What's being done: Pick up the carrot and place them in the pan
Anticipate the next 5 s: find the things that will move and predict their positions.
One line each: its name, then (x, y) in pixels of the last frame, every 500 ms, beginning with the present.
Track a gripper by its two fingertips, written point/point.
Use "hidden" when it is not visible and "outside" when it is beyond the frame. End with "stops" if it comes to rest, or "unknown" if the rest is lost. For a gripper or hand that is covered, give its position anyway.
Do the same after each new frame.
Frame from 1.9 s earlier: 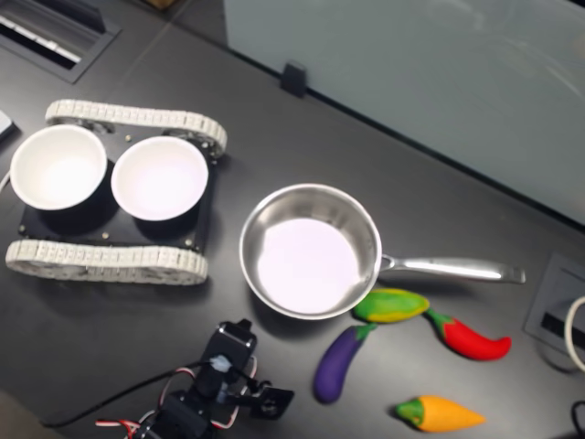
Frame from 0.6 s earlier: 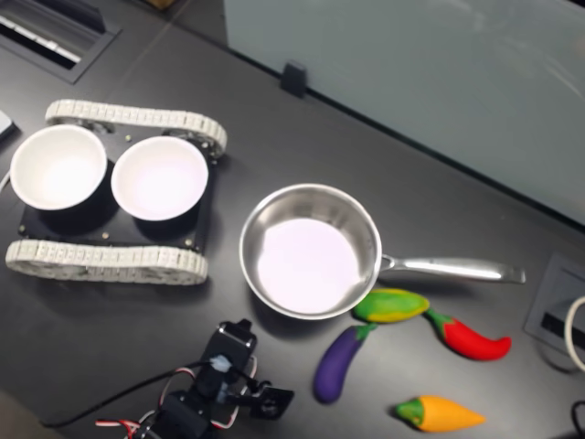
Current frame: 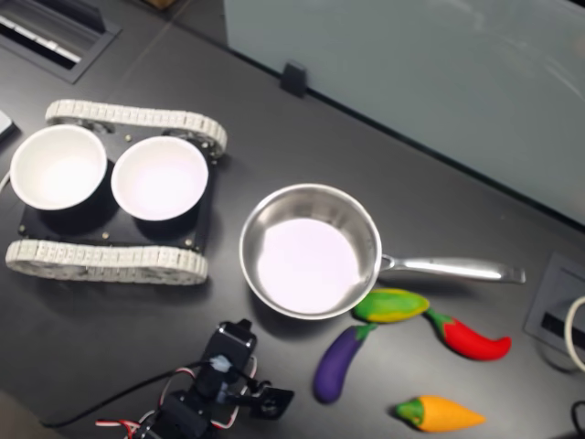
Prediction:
robot's right gripper: (251, 315)/(250, 316) (251, 315)/(250, 316) (251, 316)/(250, 317) (258, 321)/(257, 322) (260, 320)/(258, 321) (266, 319)/(264, 320) (275, 314)/(273, 315) (292, 310)/(291, 310) (331, 317)/(329, 317) (369, 326)/(367, 326) (397, 333)/(394, 333)

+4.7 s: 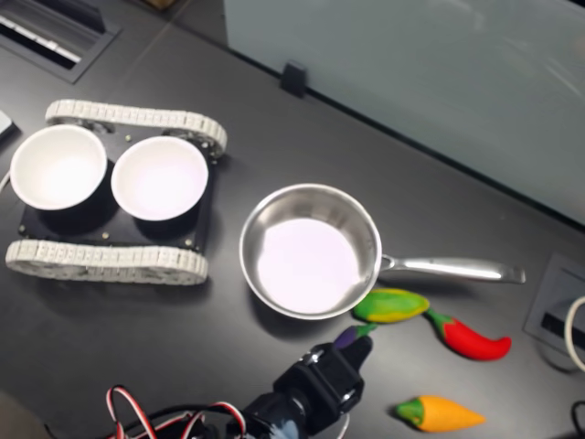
robot's right gripper: (382, 329)/(379, 329) (412, 340)/(407, 340) (460, 372)/(437, 370) (501, 397)/(439, 390) (502, 396)/(430, 392) (496, 406)/(426, 400) (498, 408)/(428, 403) (500, 424)/(432, 420) (489, 428)/(425, 427) (491, 426)/(429, 431) (486, 430)/(427, 436)

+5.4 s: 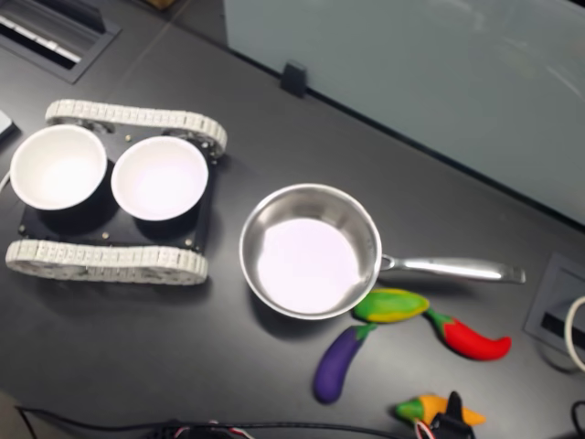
orange toy carrot: (438, 412) (438, 408) (438, 408) (440, 409) (442, 411) (445, 414) (448, 419) (445, 423) (452, 411) (461, 394) (466, 369)
robot's right gripper: (473, 412)/(417, 420) (479, 404)/(423, 414) (465, 401)/(412, 411) (459, 403)/(414, 413) (464, 407)/(423, 416) (464, 411)/(427, 419) (441, 418)/(431, 420) (434, 412)/(428, 413) (447, 396)/(441, 397) (462, 373)/(455, 374) (482, 351)/(476, 351)

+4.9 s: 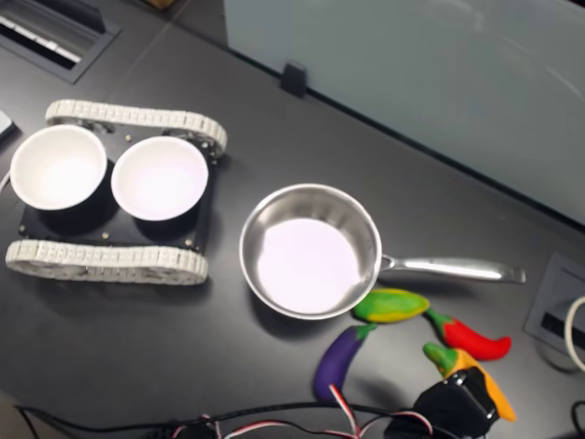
orange toy carrot: (470, 379) (449, 330) (395, 279) (341, 245) (303, 238) (287, 244) (289, 244) (295, 245) (306, 246) stops
robot's right gripper: (481, 359)/(475, 359) (464, 311)/(459, 312) (407, 252)/(402, 253) (348, 220)/(344, 222) (311, 226)/(308, 228) (288, 233)/(286, 235) (291, 233)/(289, 236) (299, 240)/(296, 242) (318, 234)/(306, 244) (334, 228)/(311, 247) (330, 232)/(299, 259)

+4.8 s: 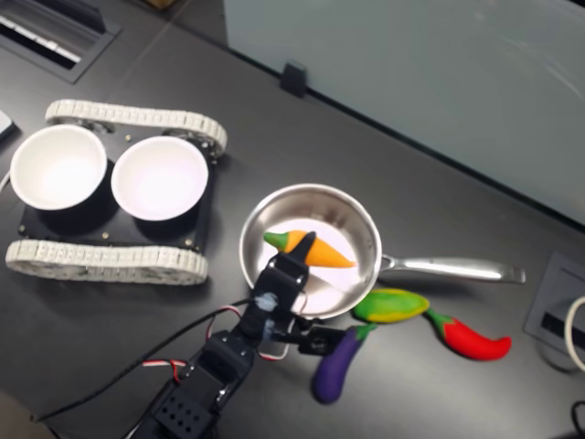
robot's right gripper: (329, 235)/(302, 257) (336, 227)/(296, 261) (341, 232)/(298, 266) (327, 238)/(302, 256) (295, 259)/(293, 260) (273, 265)/(272, 266) (254, 274)/(253, 275) (251, 281)/(250, 282) (259, 286)/(258, 287) (259, 301)/(257, 302) (257, 313)/(256, 314)

